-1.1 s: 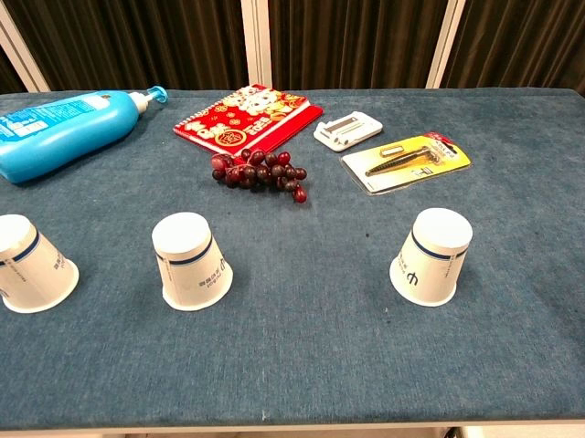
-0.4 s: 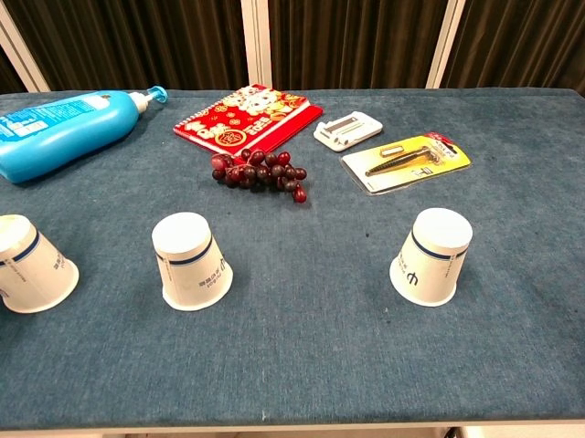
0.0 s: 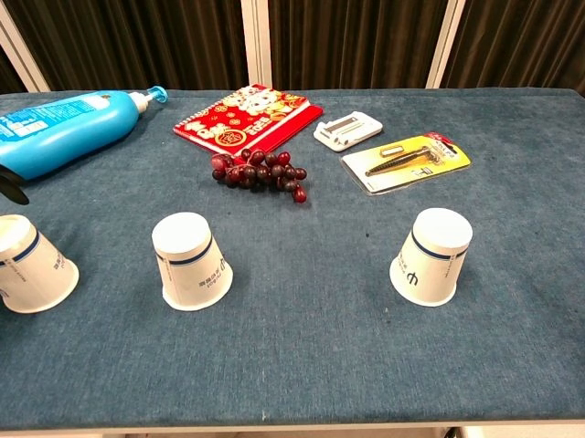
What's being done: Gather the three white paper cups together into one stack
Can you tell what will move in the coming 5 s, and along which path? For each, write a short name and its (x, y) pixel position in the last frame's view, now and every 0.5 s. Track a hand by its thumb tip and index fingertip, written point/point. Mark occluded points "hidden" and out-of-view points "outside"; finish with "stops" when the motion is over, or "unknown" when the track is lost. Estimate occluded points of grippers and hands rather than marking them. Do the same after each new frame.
white paper cup: (29, 265) (32, 262) (79, 250) (133, 255) stops
white paper cup: (191, 262) (191, 262) (191, 262) (202, 262) (207, 264) stops
white paper cup: (431, 257) (431, 257) (431, 257) (431, 257) (431, 257) (431, 257) (431, 256) (402, 227) (269, 147) (152, 179) (139, 198)
left robot hand: (0, 278)/(27, 202) (0, 272)/(18, 215) (48, 259)/(71, 203) (108, 264)/(131, 211) (93, 267)/(136, 195) (5, 222)/(37, 143) outside outside outside outside outside
right robot hand: outside outside outside outside outside (543, 244)/(465, 138) (463, 248)/(409, 200) (433, 221)/(389, 185) (297, 132)/(248, 91) (166, 161)/(118, 123) (151, 180)/(95, 142)

